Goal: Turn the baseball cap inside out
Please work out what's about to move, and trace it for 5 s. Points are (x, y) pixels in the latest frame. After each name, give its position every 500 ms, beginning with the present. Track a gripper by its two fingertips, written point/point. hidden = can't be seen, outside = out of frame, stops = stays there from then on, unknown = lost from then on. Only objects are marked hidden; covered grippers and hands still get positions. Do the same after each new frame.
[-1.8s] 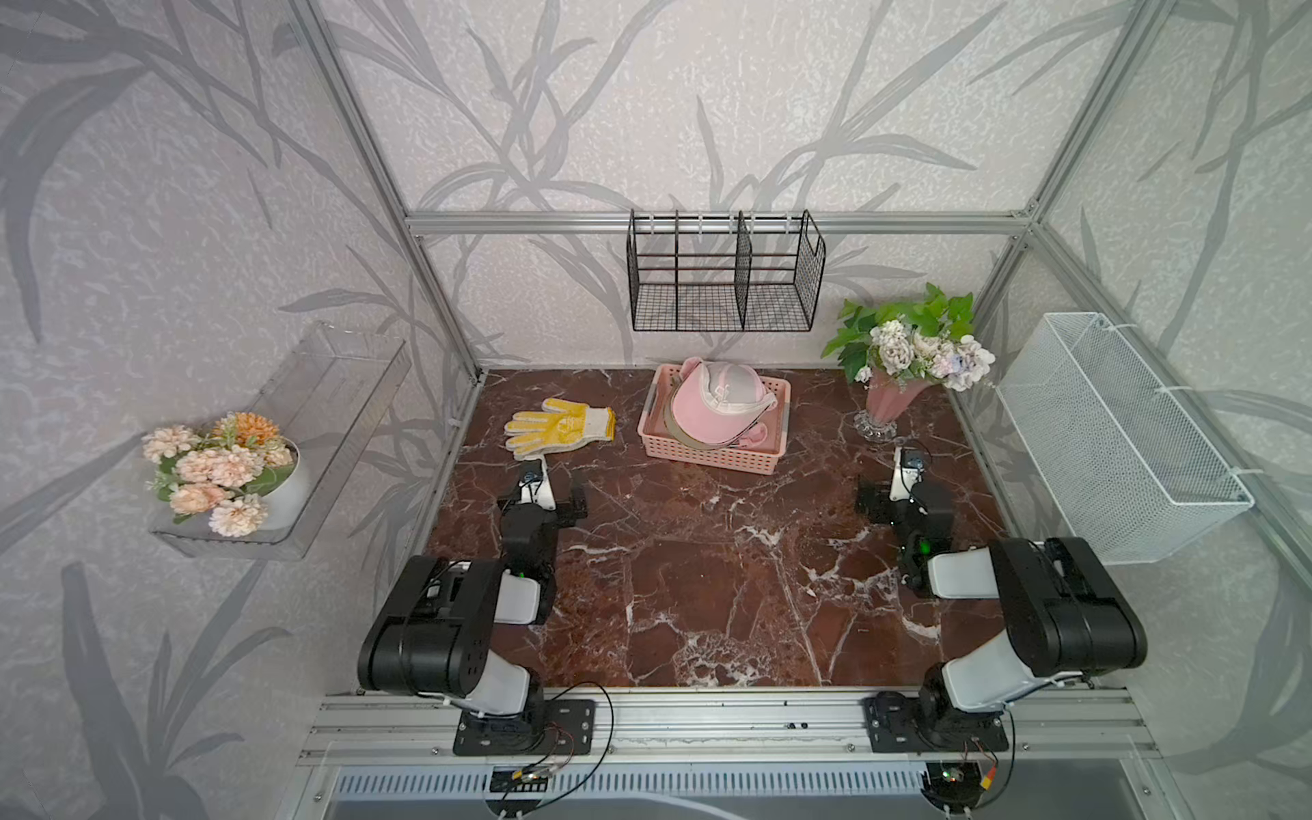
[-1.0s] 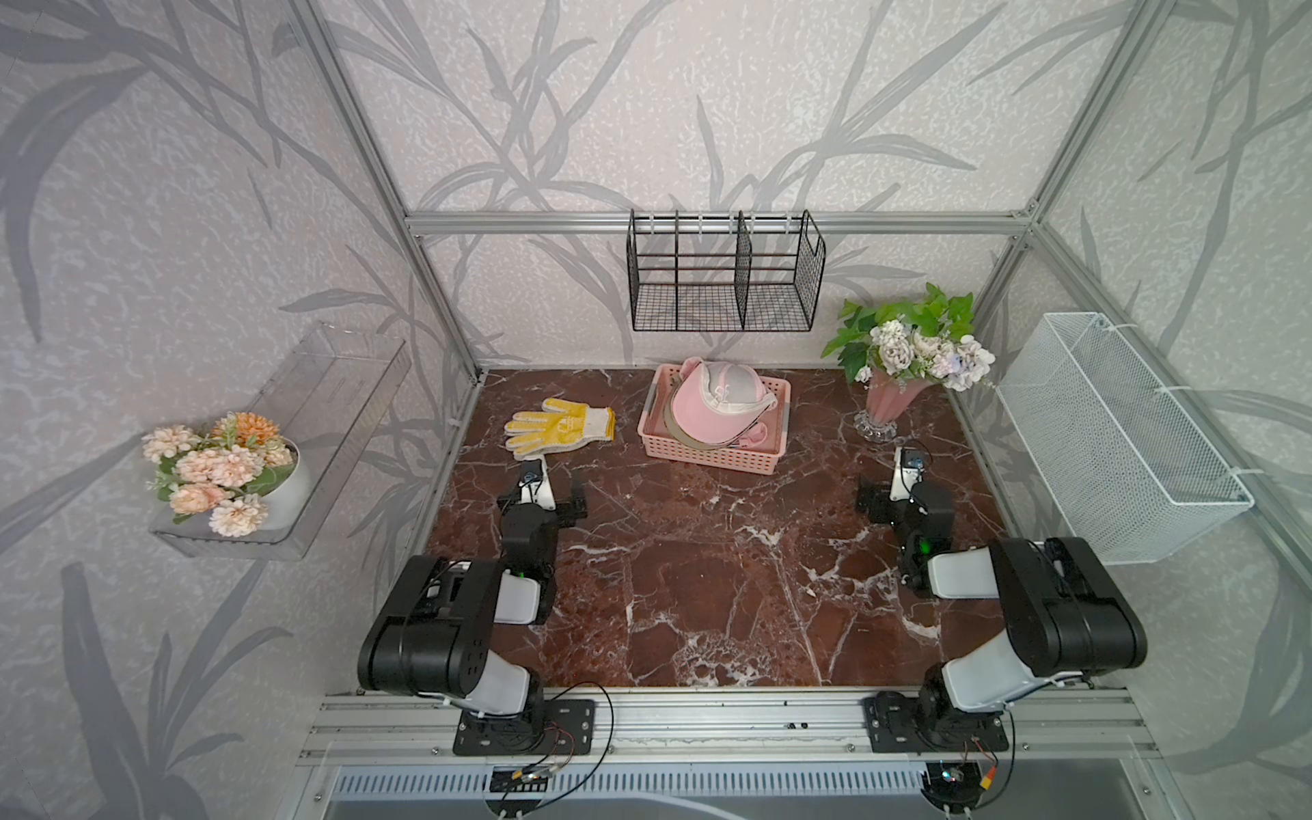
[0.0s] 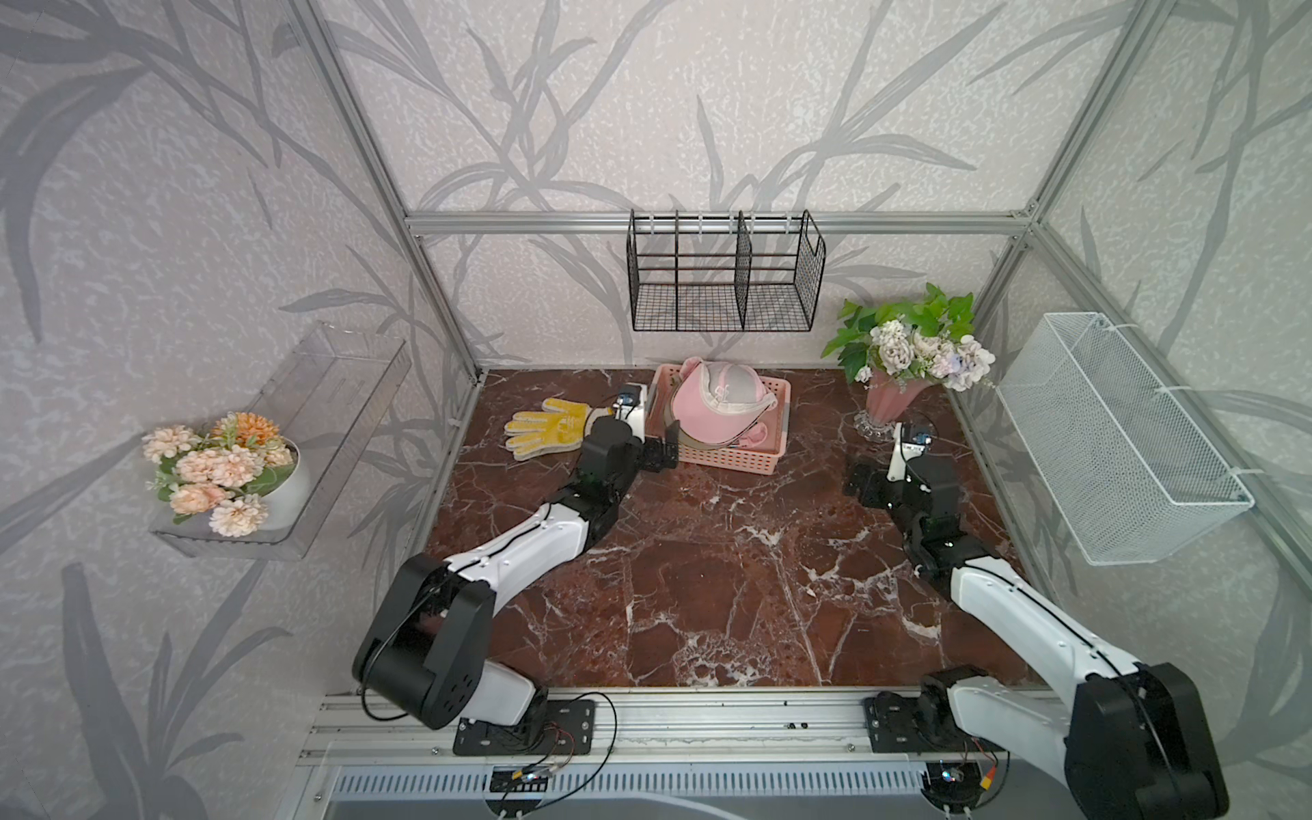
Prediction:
pink baseball cap: (722, 402) (720, 402) (718, 401) (718, 400) (727, 399) (739, 399) (759, 414) (771, 438) (778, 453) stops
robot's left gripper: (628, 416)/(678, 425) (745, 392)/(780, 412) (746, 394)/(771, 412) (755, 407)/(759, 411) (752, 383)/(754, 385) (769, 380)/(772, 383) (786, 409)/(788, 412) (795, 419)/(797, 423) (752, 408)/(786, 458) (749, 437)/(780, 484) (765, 458)/(771, 467)
robot's right gripper: (847, 458)/(898, 465) (823, 493)/(868, 503) (820, 494)/(863, 506) (816, 497)/(859, 509) (809, 472)/(850, 479) (791, 449)/(826, 445) (796, 428)/(836, 417) (799, 426)/(803, 424) (810, 430)/(811, 430) (803, 437)/(805, 436) (798, 440)/(800, 439)

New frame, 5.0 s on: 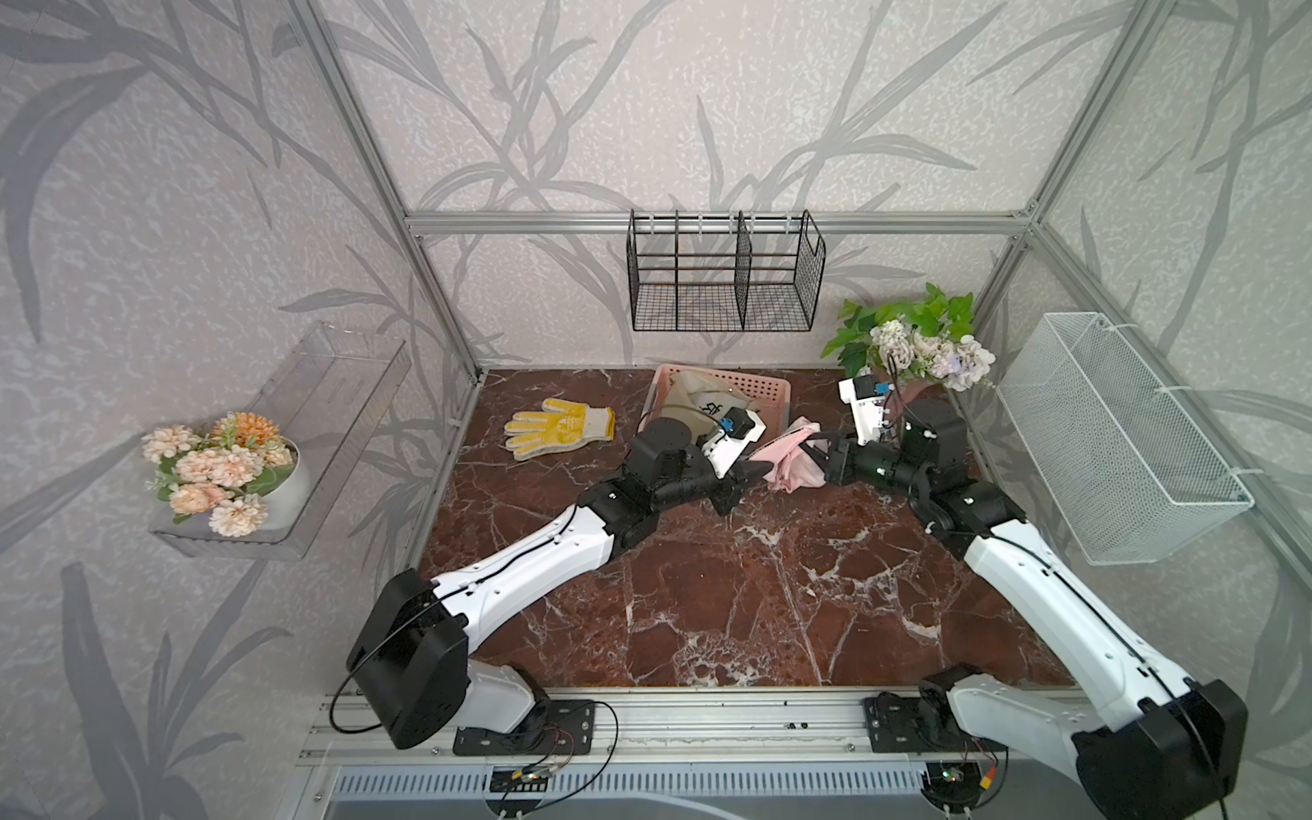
pink baseball cap: (783, 455) (781, 463) (779, 481) (776, 500) (771, 510) (764, 508) (762, 506) (759, 505) (756, 504) (754, 500) (744, 490)
robot's left gripper: (765, 458)/(771, 467) (762, 462)/(764, 464) (757, 475)/(759, 477) (750, 498)/(752, 499) (743, 494)/(746, 494) (741, 490)/(744, 490) (741, 488)/(744, 489) (739, 490)/(742, 490) (734, 488)/(737, 489) (731, 486)/(734, 486) (713, 472)/(716, 472)
robot's right gripper: (798, 440)/(800, 439) (799, 442)/(818, 440) (820, 459)/(843, 459) (821, 489)/(854, 488) (816, 487)/(850, 483) (758, 517)/(779, 513) (775, 506)/(800, 505) (765, 509)/(792, 508) (768, 508)/(782, 508) (766, 509)/(768, 509) (760, 497)/(762, 498)

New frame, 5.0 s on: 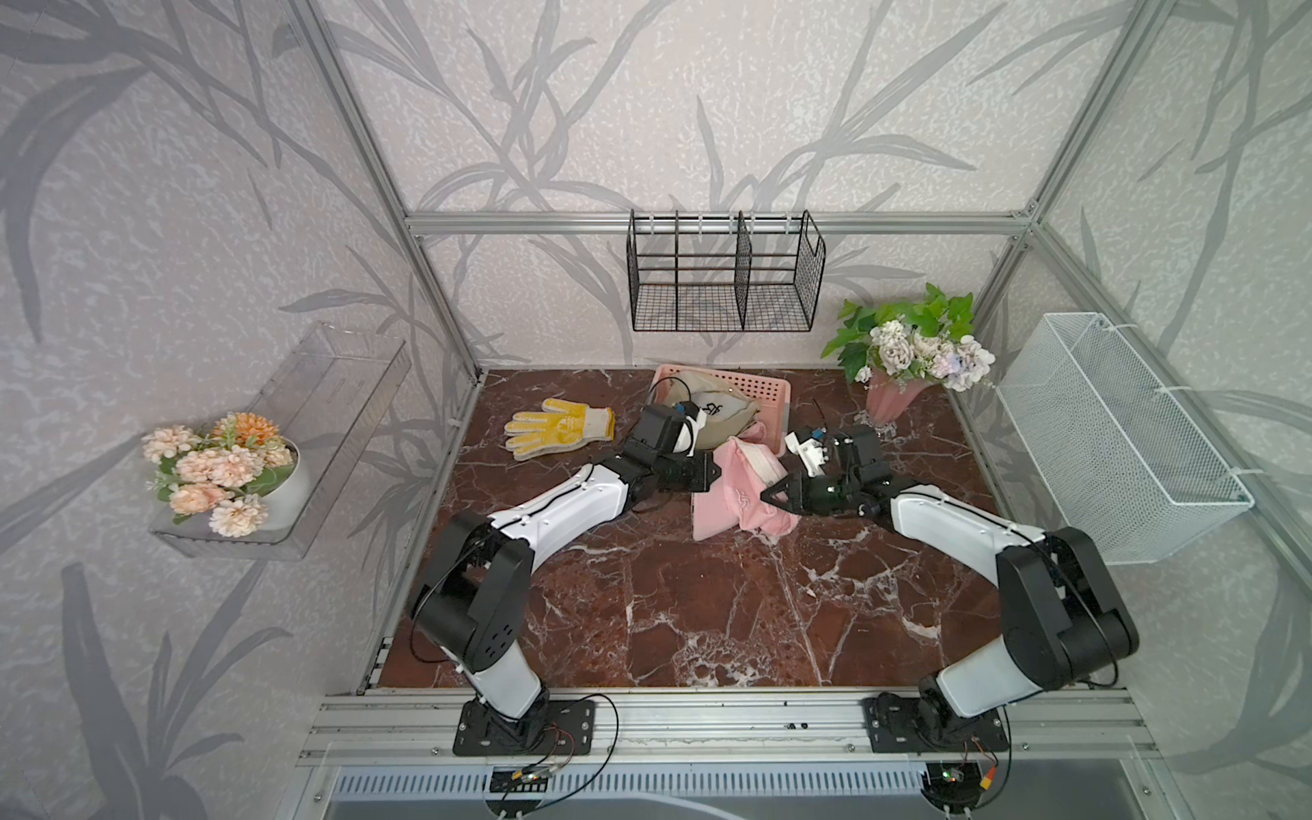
pink baseball cap: (744, 490) (737, 493) (734, 491) (746, 464) (748, 448) (758, 449) (769, 463) (752, 489) (756, 481) (756, 460) (752, 454)
robot's left gripper: (713, 472)/(716, 472) (703, 479)/(706, 479) (708, 477)/(710, 476) (706, 441)/(708, 438) (719, 444)/(722, 436) (718, 418)/(752, 392) (706, 379)/(754, 415) (740, 422)/(761, 462) (745, 459)/(746, 462) (733, 431)/(735, 434) (736, 418)/(752, 440)
robot's right gripper: (760, 497)/(762, 498) (785, 496)/(787, 496) (747, 517)/(766, 500) (720, 528)/(742, 499) (743, 482)/(750, 477) (780, 460)/(783, 458) (792, 459)/(795, 457) (772, 474)/(775, 471) (776, 473)/(787, 466) (778, 469)/(794, 462) (782, 466)/(784, 464)

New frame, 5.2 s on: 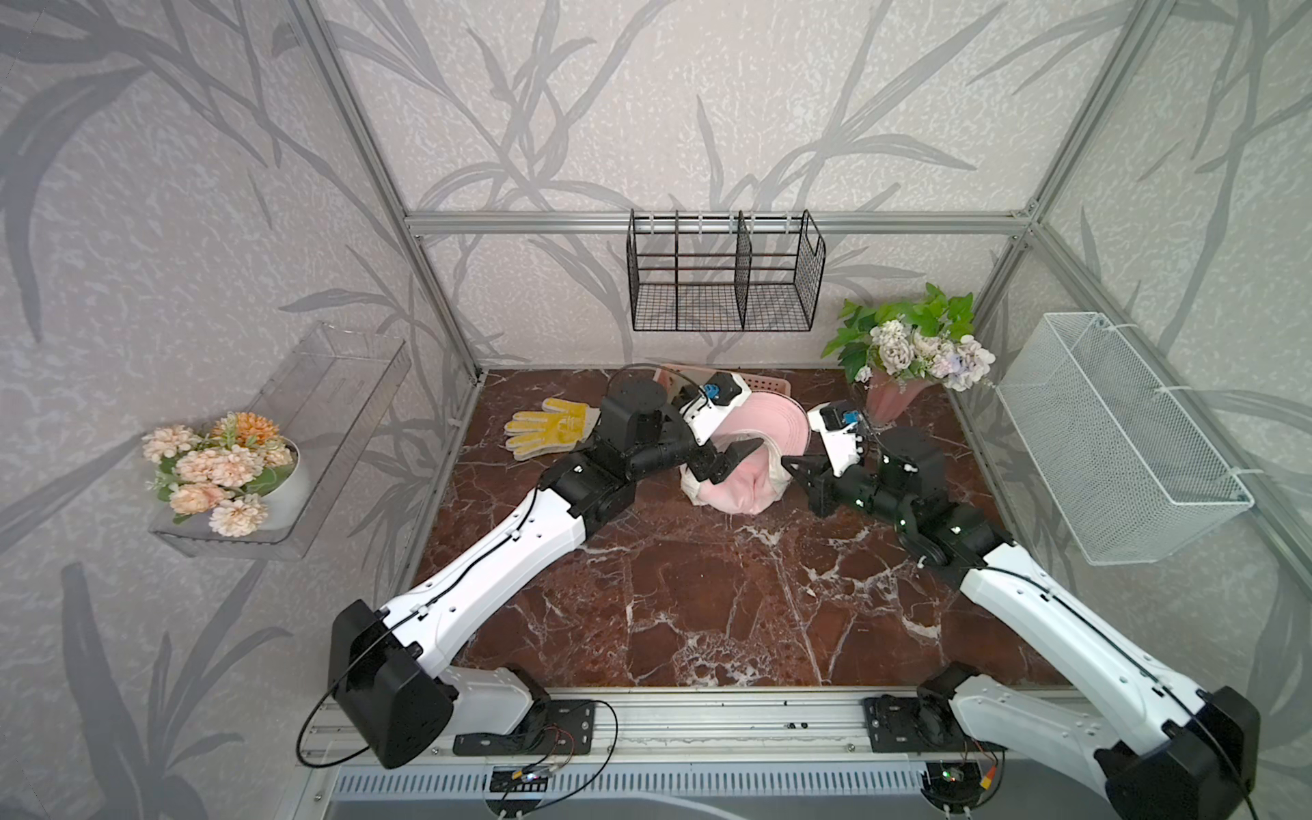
robot's left gripper: (732, 400)/(761, 442) (708, 366)/(741, 423) (743, 396)/(758, 441) (741, 442)/(742, 446) (739, 444)/(740, 447) (725, 443)/(727, 446) (713, 437)/(714, 440) stops
robot's right gripper: (782, 461)/(784, 460) (785, 468)/(787, 466) (784, 471)/(786, 468) (783, 467)/(797, 458) (780, 466)/(801, 448) (768, 488)/(780, 466) (763, 503)/(766, 491) (757, 512)/(760, 494) (755, 487)/(756, 486) (788, 443)/(792, 442) (805, 454)/(819, 454)

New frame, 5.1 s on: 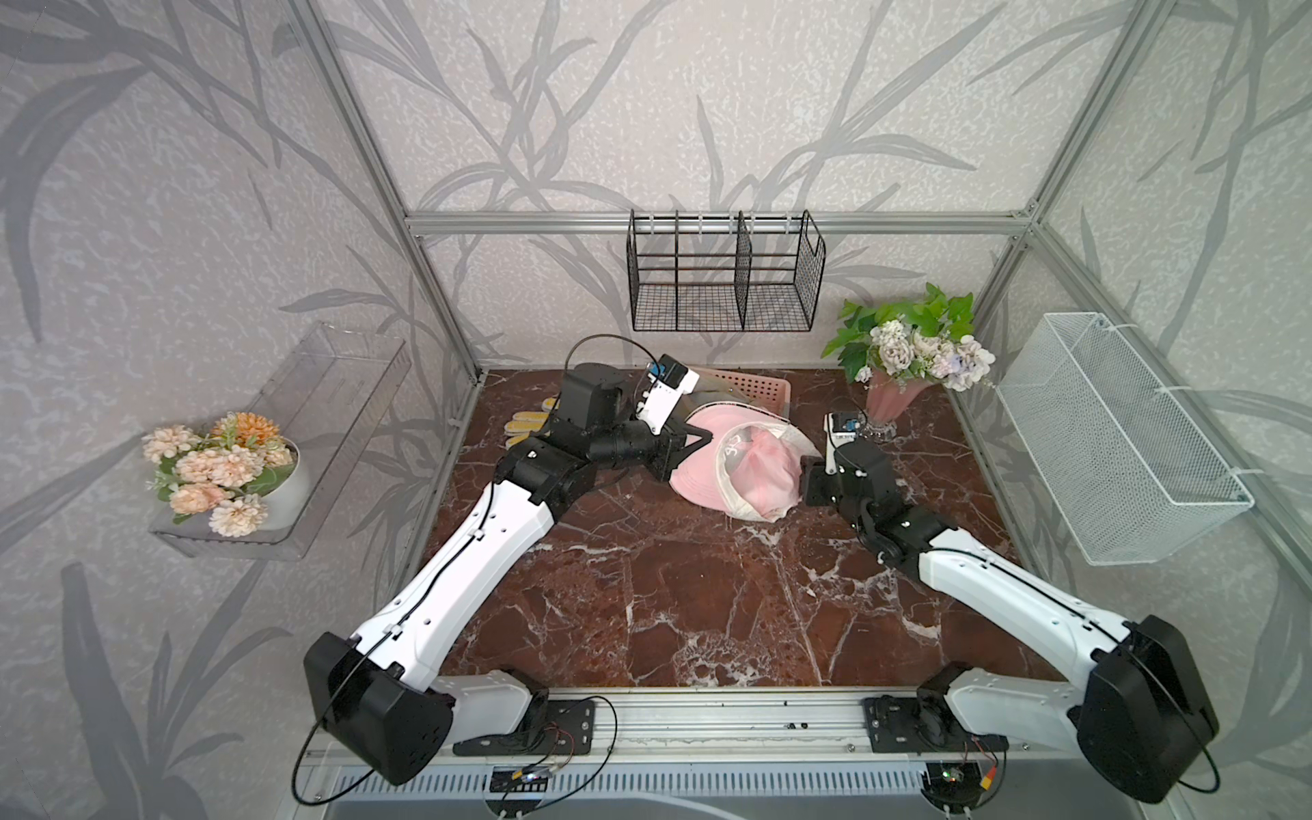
pink baseball cap: (742, 461) (745, 458) (748, 455) (749, 450) (744, 434) (743, 424) (750, 422) (758, 419) (757, 437) (768, 456) (772, 458)
robot's left gripper: (706, 433)/(708, 435) (706, 419)/(708, 421) (711, 431)/(712, 433) (710, 420)/(712, 421) (699, 410)/(702, 411) (698, 406)/(701, 406) (705, 410)/(708, 410) (720, 400)/(722, 401) (719, 405)/(722, 406) (742, 425)/(745, 426) (746, 424)/(748, 425)
robot's right gripper: (803, 460)/(821, 459) (788, 471)/(810, 461) (791, 452)/(800, 447) (810, 467)/(816, 466) (810, 461)/(842, 456) (764, 495)/(787, 467) (752, 483)/(771, 459) (740, 504)/(744, 498) (749, 504)/(772, 474) (756, 448)/(760, 445) (752, 440)/(759, 436)

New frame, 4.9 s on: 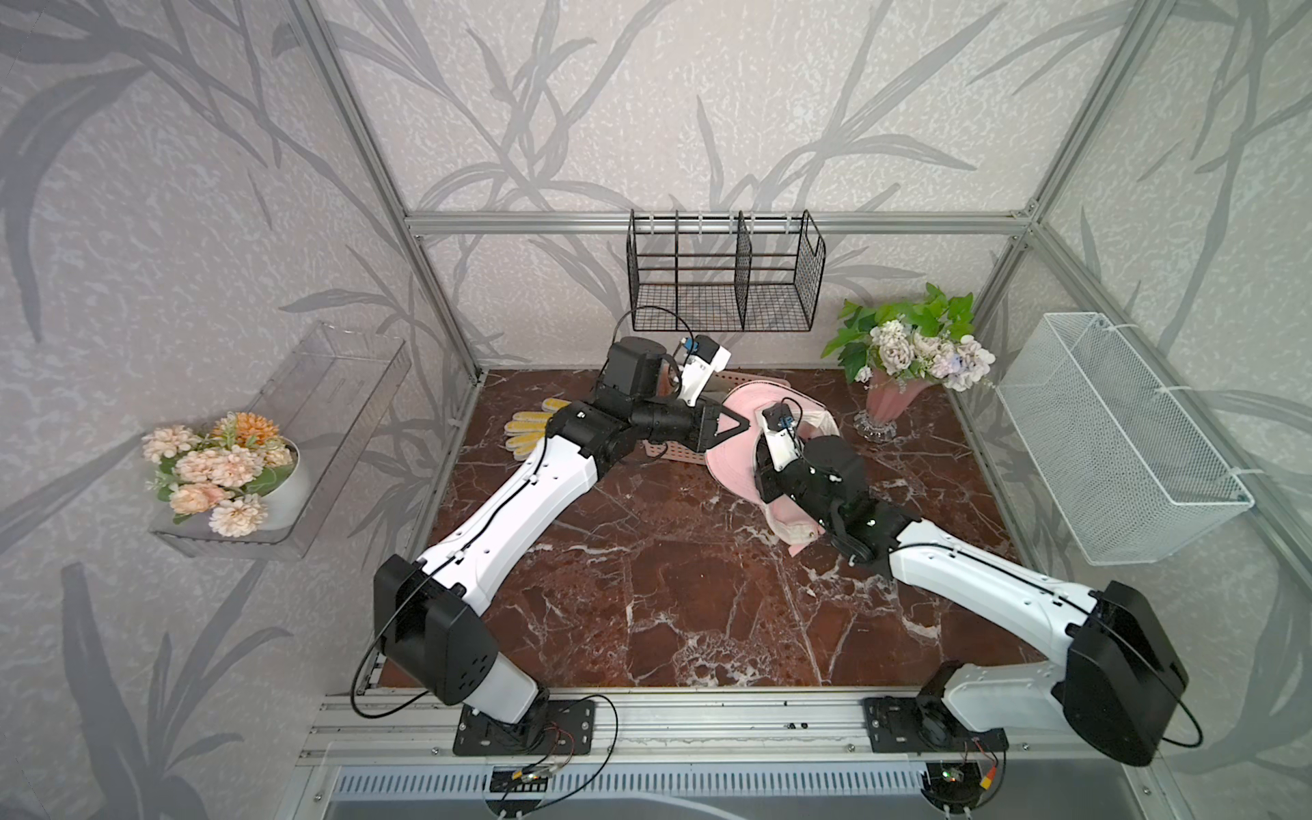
pink baseball cap: (773, 459) (771, 453) (775, 467) (770, 467) (765, 466) (759, 466) (756, 452) (761, 432) (765, 437) (765, 444) (747, 468)
robot's left gripper: (747, 424)/(749, 425) (742, 425)/(744, 426) (744, 432)/(746, 433) (739, 430)/(741, 430) (737, 421)/(739, 422) (730, 441)/(733, 443) (730, 422)/(732, 424) (728, 427)/(730, 430) (744, 449)/(745, 453) (750, 461)/(751, 464) (726, 445)/(755, 501)
robot's right gripper: (747, 442)/(755, 438) (807, 431)/(810, 431) (778, 453)/(780, 451) (746, 470)/(748, 469) (763, 495)/(765, 494) (780, 479)/(800, 472) (823, 436)/(846, 442) (819, 438)/(834, 459) (814, 434)/(824, 457) (807, 439)/(811, 450) (793, 446)/(794, 448)

